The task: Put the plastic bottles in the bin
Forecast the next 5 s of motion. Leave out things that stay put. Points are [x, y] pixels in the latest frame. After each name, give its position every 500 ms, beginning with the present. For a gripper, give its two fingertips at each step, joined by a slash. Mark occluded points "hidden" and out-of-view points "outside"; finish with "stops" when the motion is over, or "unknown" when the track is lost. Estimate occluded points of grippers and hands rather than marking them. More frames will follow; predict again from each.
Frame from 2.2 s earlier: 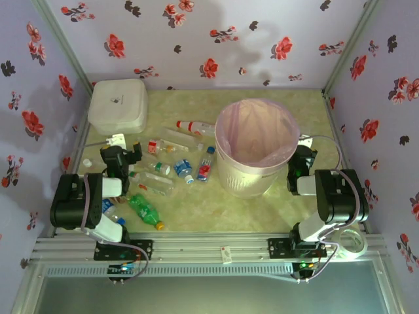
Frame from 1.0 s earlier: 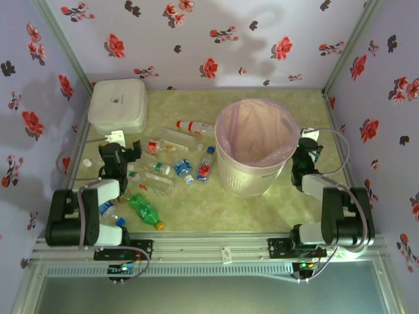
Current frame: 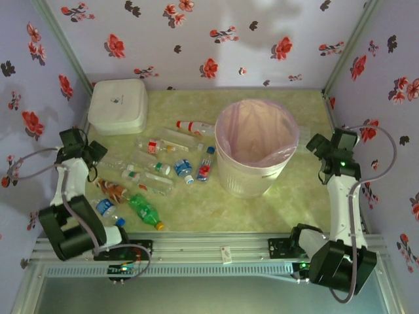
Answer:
clear bottle with white cap: [115, 163] [115, 163] [115, 163] [113, 158] [114, 141] [140, 124] [172, 116] [180, 115] [190, 109] [211, 95] [233, 106]
robot's left gripper: [84, 170]/[98, 152] [94, 171]/[105, 153] [99, 171]/[105, 158] [99, 162]/[104, 152] [81, 140]/[86, 129] [130, 111]/[138, 104] [161, 103]/[168, 97] [169, 102]/[175, 96] [163, 106]/[176, 93] [111, 103]/[123, 88] [101, 127]/[120, 111]
robot's right gripper: [318, 143]/[339, 159] [314, 140]/[335, 155] [317, 131]/[338, 147] [321, 117]/[344, 132] [276, 96]/[298, 100] [197, 106]/[217, 98] [172, 126]/[189, 117] [170, 124]/[183, 117] [172, 121]/[181, 116] [197, 103]/[207, 98] [257, 119]/[269, 113]

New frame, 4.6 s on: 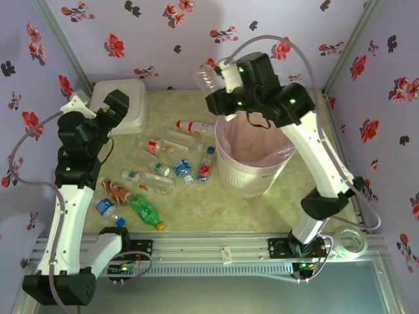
clear bottle with white cap: [215, 92] [238, 110] [257, 124] hidden hidden hidden hidden hidden hidden hidden hidden
robot's left gripper: [110, 107]/[122, 92] [100, 130]/[119, 114] [100, 148]/[120, 132] [98, 152]/[118, 137] [92, 155]/[112, 139] [90, 160]/[110, 144] [84, 166]/[104, 149] [76, 175]/[95, 158] [92, 180]/[111, 165] [101, 200]/[115, 186] [104, 208]/[115, 191]
robot's right gripper: [208, 101]/[219, 96] [260, 123]/[272, 118] [255, 139]/[264, 133] [250, 147]/[259, 141] [248, 159]/[257, 153] [244, 162]/[259, 154] [244, 154]/[261, 146] [256, 136]/[276, 127] [258, 131]/[279, 123] [253, 122]/[274, 114] [253, 121]/[274, 113]

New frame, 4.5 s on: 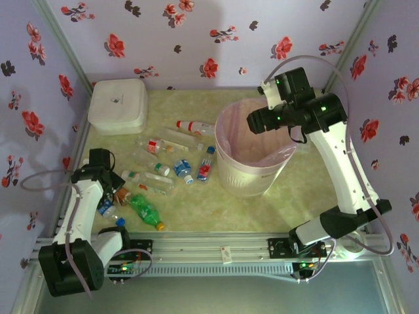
Pepsi bottle with blue cap: [107, 209] [107, 202] [106, 194] [106, 186] [107, 179] [108, 179] [107, 179] [104, 177] [105, 149] [143, 121] [196, 107]
green bottle with yellow cap: [145, 211] [145, 211] [145, 211] [145, 211] [145, 211] [145, 211] [141, 215] [136, 220] [134, 223] stops
brown label bottle: [115, 191] [115, 185] [115, 179] [115, 173] [118, 167] [117, 166] [116, 164] [115, 163] [115, 161] hidden hidden
robot's left gripper: [101, 201]/[115, 186] [104, 208]/[115, 191] [104, 198]/[115, 181] [104, 183]/[116, 170] [105, 176]/[121, 162] [92, 180]/[106, 166] [102, 189]/[115, 175] [107, 191]/[116, 181] [97, 164]/[106, 154] [143, 118]/[153, 114] [195, 115]/[203, 119]
robot's right gripper: [253, 122]/[274, 114] [253, 121]/[274, 113] [253, 122]/[273, 115] [252, 123]/[272, 115] [251, 123]/[271, 115] [251, 125]/[271, 117] [251, 125]/[271, 118] [252, 125]/[272, 117] [253, 121]/[273, 115] [241, 112]/[260, 109] [215, 101]/[230, 100]

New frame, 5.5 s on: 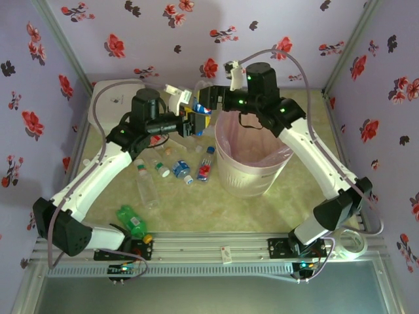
Pepsi bottle with blue cap: [202, 106] [203, 105] [213, 100] [255, 113] [260, 136] [256, 148] [253, 156] [251, 158] hidden hidden hidden
robot's left gripper: [201, 114]/[209, 118] [202, 112]/[209, 116] [180, 116]/[196, 120] [143, 144]/[164, 135] [137, 165]/[157, 154] [137, 167]/[156, 156] [137, 169]/[155, 158] [131, 180]/[151, 168] [119, 203]/[138, 188] [119, 220]/[135, 206] [126, 227]/[140, 212]
robot's right gripper: [198, 96]/[212, 96] [198, 95]/[205, 95] [208, 91]/[217, 90] [246, 104]/[259, 101] [250, 130]/[262, 125] [244, 147]/[254, 143] [242, 156]/[253, 151] [239, 158]/[255, 151] [241, 133]/[260, 127] [249, 115]/[268, 111] [253, 113]/[273, 110]

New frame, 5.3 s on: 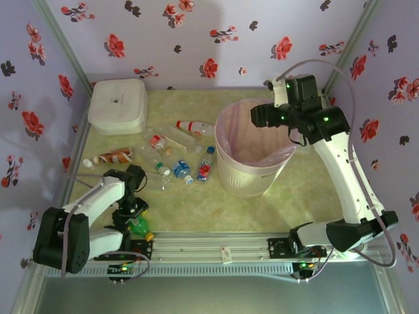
green bottle with yellow cap: [136, 222] [137, 209] [143, 164] [155, 136] [170, 119] [185, 103] [191, 113] [196, 114] [211, 109] [229, 103] [245, 102]
robot's left gripper: [128, 229]/[140, 216] [130, 215]/[141, 204] [132, 162]/[144, 154] [157, 125]/[168, 121] [177, 100]/[182, 97] [189, 98]/[193, 96] [196, 110]/[201, 114] [201, 113]/[206, 117] [202, 110]/[207, 114] [193, 110]/[201, 118] [172, 117]/[187, 117]
robot's right gripper: [255, 113]/[275, 109] [257, 113]/[276, 109] [254, 119]/[273, 115] [240, 114]/[257, 110] [205, 115]/[221, 109] [194, 112]/[209, 106] [192, 99]/[208, 94] [186, 98]/[199, 96] [187, 96]/[198, 94] [200, 86]/[212, 85] [241, 82]/[255, 81]

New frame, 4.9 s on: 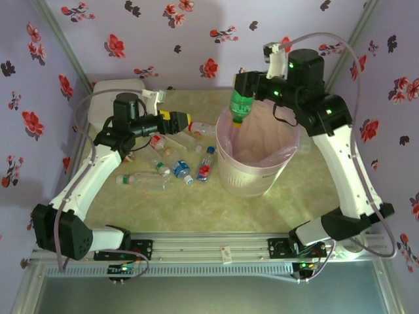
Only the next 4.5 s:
green bottle with yellow cap: [243, 98] [256, 119] [264, 138] [257, 148] [253, 152] [251, 156] [249, 158] hidden hidden hidden
robot's left gripper: [174, 115]/[189, 117] [157, 129]/[175, 126] [142, 149]/[159, 142] [138, 153]/[154, 143] [135, 154]/[151, 143] [133, 157]/[148, 146] [127, 162]/[142, 149] [113, 168]/[125, 150] [115, 168]/[121, 149] [120, 162]/[124, 145]
robot's right gripper: [235, 78]/[249, 77] [253, 105]/[268, 102] [251, 125]/[266, 122] [245, 142]/[258, 138] [242, 150]/[255, 146] [241, 156]/[254, 152] [240, 153]/[258, 148] [244, 140]/[265, 133] [247, 135]/[268, 128] [252, 128]/[273, 121]

